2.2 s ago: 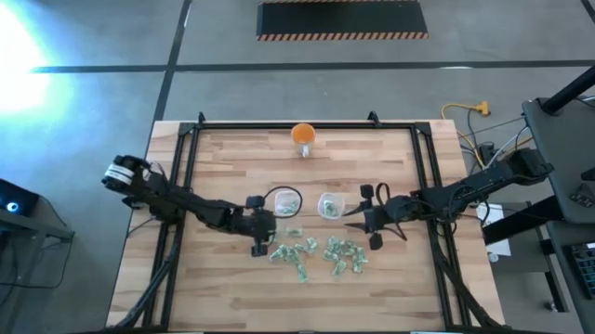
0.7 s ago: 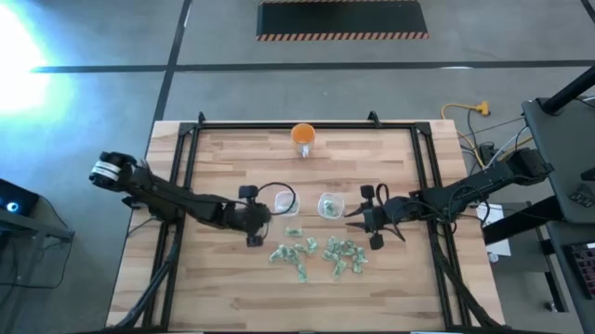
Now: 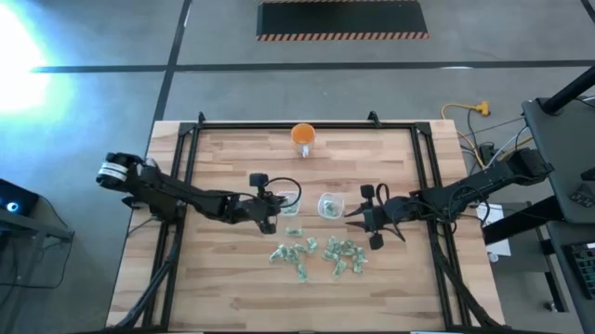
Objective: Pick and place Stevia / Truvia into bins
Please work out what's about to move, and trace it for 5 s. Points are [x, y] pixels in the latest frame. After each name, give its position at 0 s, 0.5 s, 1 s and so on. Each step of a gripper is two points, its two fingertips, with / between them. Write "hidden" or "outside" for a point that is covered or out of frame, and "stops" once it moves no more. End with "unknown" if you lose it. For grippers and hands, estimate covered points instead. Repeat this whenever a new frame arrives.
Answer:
green sweetener packet: [360, 257] [360, 257] [360, 257] [360, 257] [360, 257] [359, 257] [358, 256] [358, 256] [357, 256] [356, 254] [352, 235]
robot's left gripper: [284, 197]/[284, 197] [284, 193]/[285, 201] [283, 201]/[284, 209] [281, 207]/[281, 215] stops
robot's right gripper: [345, 222]/[345, 218] [346, 223]/[345, 218] [360, 245]/[358, 241] [369, 260]/[368, 255] [365, 259]/[365, 255] [367, 258]/[367, 254] [364, 259]/[363, 250] [361, 261]/[360, 251] [357, 260]/[355, 251] [356, 255]/[356, 254] [352, 244]/[352, 244]

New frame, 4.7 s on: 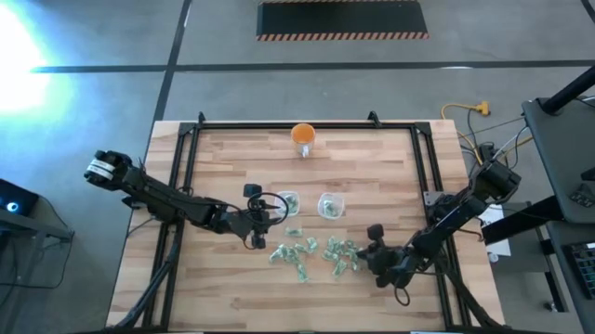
green sweetener packet: [355, 253] [350, 223] [334, 195] [332, 199] [330, 207] stops
robot's left gripper: [279, 207]/[280, 216] [279, 207]/[280, 216] [279, 207]/[280, 216] [279, 207]/[280, 216] [279, 209]/[280, 218] [276, 243]/[274, 251] [279, 247]/[278, 255] [277, 251]/[276, 259] [276, 253]/[276, 258] [276, 253]/[275, 254] [276, 215]/[276, 215]
robot's right gripper: [356, 254]/[356, 254] [348, 222]/[348, 222] [334, 195]/[334, 195] [333, 200]/[333, 199] [333, 205]/[333, 198] [342, 213]/[341, 206] [344, 215]/[343, 210] stops

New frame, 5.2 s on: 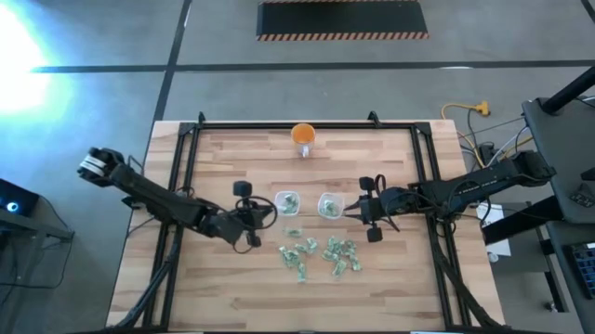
robot's left gripper: [273, 206]/[273, 206] [279, 197]/[279, 197] [287, 196]/[287, 196] [290, 200]/[290, 200] [290, 199]/[290, 199] [289, 193]/[289, 200] [286, 194]/[286, 201] stops
robot's right gripper: [345, 215]/[344, 211] [345, 215]/[344, 211] [345, 215]/[344, 211] [345, 214]/[344, 211] [345, 214]/[344, 211] [345, 215]/[344, 211] [352, 234]/[351, 231] [362, 252]/[360, 249] [365, 263]/[364, 259] [356, 274]/[355, 271] [356, 278]/[355, 275]

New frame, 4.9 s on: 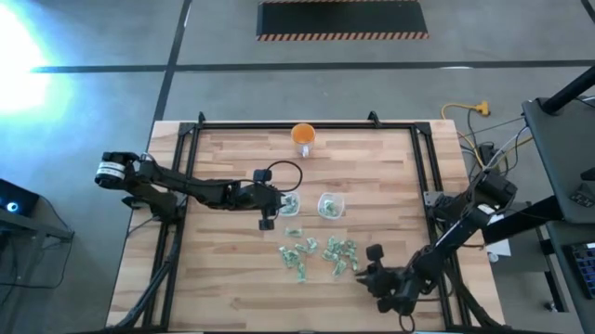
green sweetener packet: [355, 265] [355, 265] [355, 265] [355, 265] [356, 262] [359, 257] [359, 251] [352, 221] [345, 208] [338, 200] [335, 197]
robot's right gripper: [356, 278]/[355, 275] [357, 279]/[356, 271] [357, 276]/[355, 266] [355, 271]/[354, 263] [356, 265]/[356, 258] [357, 261]/[357, 261] [356, 255]/[356, 255] [349, 226]/[349, 226] [344, 202]/[344, 202] [334, 203]/[334, 203] [334, 202]/[334, 202]

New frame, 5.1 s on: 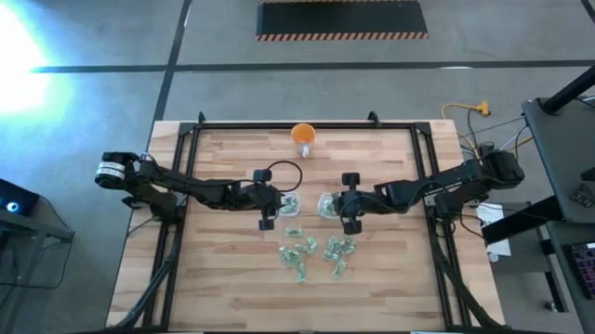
robot's left gripper: [284, 195]/[285, 203] [284, 195]/[285, 203] [283, 204]/[283, 212] [282, 239]/[280, 247] [289, 253]/[286, 261] [292, 259]/[289, 266] [291, 258]/[288, 266] [292, 257]/[289, 264] [293, 257]/[290, 264] [293, 257]/[291, 263] [293, 258]/[293, 259]
robot's right gripper: [333, 202]/[333, 202] [332, 204]/[332, 199] [334, 209]/[334, 205] [347, 225]/[347, 221] stops

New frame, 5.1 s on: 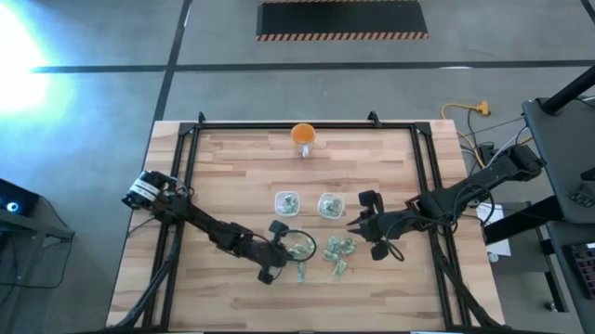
green sweetener packet: [295, 258] [298, 248] [292, 223] [287, 203] stops
robot's left gripper: [293, 257]/[293, 257] [297, 244]/[297, 244] [287, 209]/[287, 209] [283, 199]/[283, 199] [282, 199]/[282, 199] [279, 199]/[279, 199] [279, 196]/[280, 202] [279, 201]/[280, 207] [278, 204]/[278, 211] stops
robot's right gripper: [348, 229]/[347, 226] [348, 229]/[348, 226] [348, 229]/[348, 226] [348, 229]/[348, 226] [348, 229]/[348, 226] [348, 229]/[348, 226] [349, 229]/[348, 226] [349, 250]/[347, 247] [344, 259]/[342, 255] [345, 253]/[344, 250] [345, 254]/[344, 251]

